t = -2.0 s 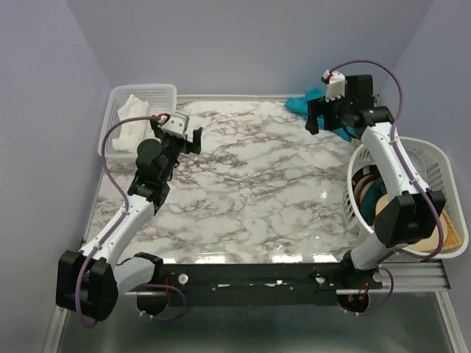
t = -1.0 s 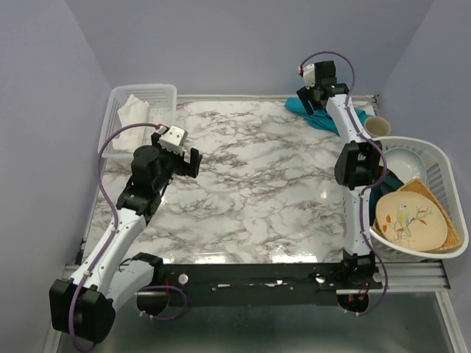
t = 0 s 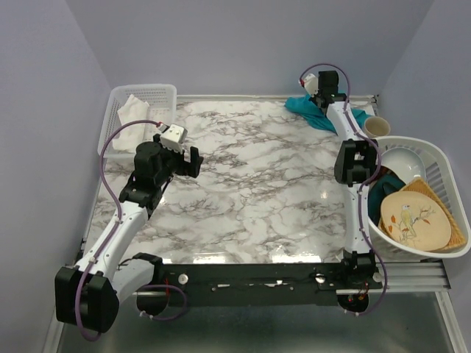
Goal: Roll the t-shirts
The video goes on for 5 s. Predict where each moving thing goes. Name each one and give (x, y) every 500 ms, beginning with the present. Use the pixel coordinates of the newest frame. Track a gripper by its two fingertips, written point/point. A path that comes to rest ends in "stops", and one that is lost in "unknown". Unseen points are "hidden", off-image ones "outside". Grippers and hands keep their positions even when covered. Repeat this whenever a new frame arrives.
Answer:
teal t-shirt: (326, 113) (319, 112) (288, 129) (263, 171) (255, 198) (255, 198) (255, 198) (256, 197) stops
robot's left gripper: (179, 148)/(202, 156) (178, 146)/(201, 153) (175, 142)/(198, 145) (164, 130)/(189, 133) (174, 145)/(196, 154) (177, 169)/(196, 179) (176, 171)/(196, 180) (176, 170)/(195, 179) (187, 166)/(205, 174) (193, 179)/(206, 183) (200, 188)/(209, 191)
robot's right gripper: (331, 106)/(331, 106) (307, 100)/(307, 100) (293, 96)/(293, 96) (260, 102)/(261, 100) (273, 153)/(280, 140) (297, 173)/(306, 164) (300, 183)/(309, 176) (305, 185)/(305, 185) (313, 176)/(314, 175) stops

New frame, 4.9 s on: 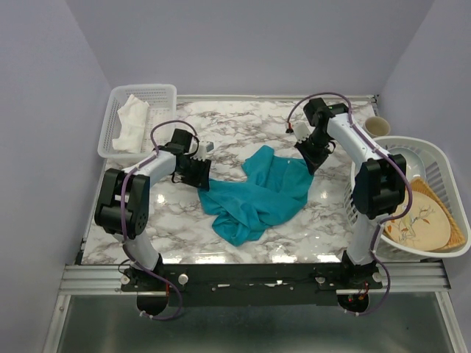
teal t-shirt: (258, 196) (258, 196) (245, 125) (259, 106) (249, 155) (251, 186) (255, 197) (261, 203) (265, 208) stops
robot's left gripper: (201, 187)/(209, 189) (204, 190)/(204, 190) (185, 86)/(185, 86) (175, 105)/(175, 105) (175, 191)/(175, 191) (181, 178)/(191, 184) (196, 193)/(196, 193) (168, 174)/(178, 177) (190, 192)/(192, 194) (197, 225)/(197, 227) (193, 181)/(200, 191)
robot's right gripper: (311, 173)/(311, 173) (310, 169)/(310, 169) (337, 74)/(337, 74) (349, 70)/(349, 70) (319, 180)/(320, 180) (302, 144)/(311, 142) (292, 160)/(297, 156) (318, 205)/(321, 201) (305, 160)/(309, 155) (297, 170)/(301, 166) (270, 183)/(273, 177)

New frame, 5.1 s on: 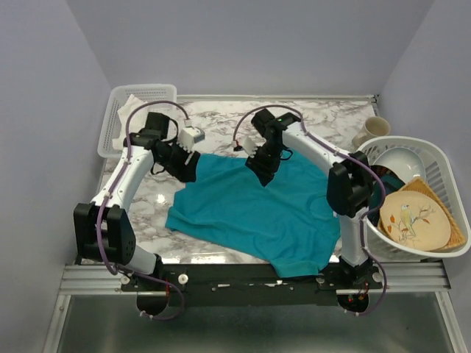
teal t-shirt: (265, 208) (266, 210) (270, 216) stops
robot's left gripper: (186, 171)/(196, 180) (180, 166)/(194, 169) (190, 170)/(207, 173) (208, 155)/(219, 158) (218, 157)/(229, 160) (215, 159)/(226, 162) (208, 161)/(222, 164) (217, 160)/(225, 162) (220, 165)/(220, 165) (210, 181)/(210, 181) (208, 182)/(208, 182)
robot's right gripper: (263, 185)/(266, 178) (266, 198)/(266, 197) (283, 219)/(283, 211) (286, 201)/(288, 193) (291, 180)/(295, 173) (296, 164)/(302, 158) (297, 163)/(302, 157) (297, 164)/(302, 158) (297, 160)/(303, 154) (294, 151)/(300, 146) (289, 148)/(293, 144)

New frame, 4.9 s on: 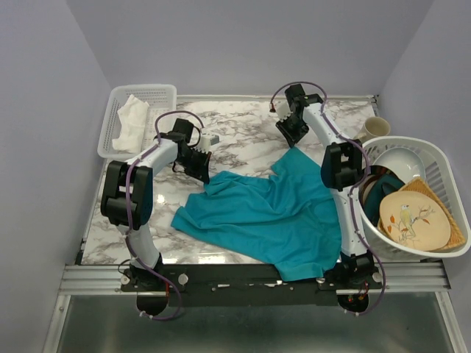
teal t-shirt: (272, 216) (272, 216) (272, 216) (272, 216) (271, 215) (265, 212) (261, 218) (258, 221) (258, 220) (258, 220) (258, 216)
robot's left gripper: (209, 181)/(209, 181) (207, 182)/(207, 182) (206, 182)/(206, 182) (206, 179)/(206, 179) (204, 175)/(204, 175) (189, 171)/(189, 171) (179, 196)/(179, 196) (179, 181)/(179, 181) (180, 178)/(180, 178) (180, 183)/(180, 183) (180, 182)/(180, 182)
robot's right gripper: (290, 147)/(294, 143) (290, 152)/(295, 148) (293, 150)/(297, 147) (294, 153)/(296, 151) (298, 154)/(298, 154) (290, 169)/(292, 167) (291, 177)/(293, 176) (288, 180)/(290, 177) (299, 169)/(305, 165) (299, 168)/(306, 164) (303, 165)/(303, 165)

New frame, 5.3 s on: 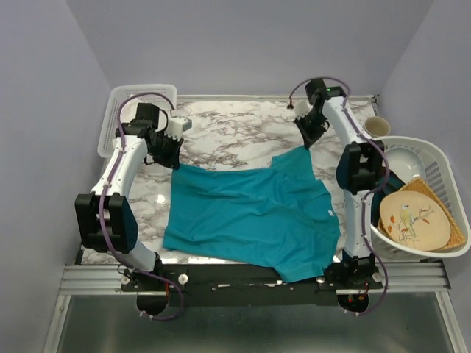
teal t-shirt: (258, 213) (254, 157) (248, 118) (258, 144) (253, 163) (251, 169) (248, 160) (243, 130) (258, 193) (251, 213) (250, 198)
robot's left gripper: (178, 166)/(178, 166) (163, 105)/(163, 105) (136, 90)/(136, 90) (114, 91)/(114, 91) (80, 122)/(80, 122) (136, 102)/(136, 102) (147, 91)/(147, 91) (125, 117)/(125, 117) (108, 141)/(108, 141) (150, 115)/(150, 115) (189, 134)/(189, 134)
robot's right gripper: (307, 147)/(307, 147) (343, 73)/(343, 73) (382, 57)/(382, 57) (425, 90)/(425, 90) (466, 133)/(466, 133) (402, 96)/(402, 96) (349, 75)/(349, 75) (390, 89)/(390, 89) (434, 116)/(434, 116) (343, 98)/(343, 98) (303, 119)/(303, 119)

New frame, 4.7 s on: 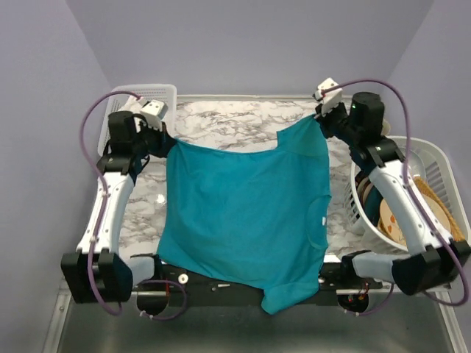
teal t-shirt: (252, 213) (249, 188) (250, 185) (249, 186) (250, 191) (250, 195) (250, 198) (250, 200) (249, 204) stops
robot's left gripper: (175, 140)/(175, 140) (190, 126)/(190, 126) (192, 123)/(192, 123) (191, 127)/(191, 127) (185, 133)/(185, 133) (183, 139)/(183, 139) (181, 148)/(181, 148) (178, 158)/(178, 158) (176, 166)/(176, 166) (172, 149)/(180, 160) (188, 153)/(188, 153)
robot's right gripper: (316, 115)/(316, 115) (300, 110)/(300, 110) (301, 113)/(301, 113) (307, 125)/(307, 125) (312, 148)/(312, 148) (316, 161)/(316, 161) (311, 180)/(311, 180) (310, 186)/(310, 186) (308, 197)/(308, 197) (303, 182)/(308, 176) (306, 169)/(307, 167)

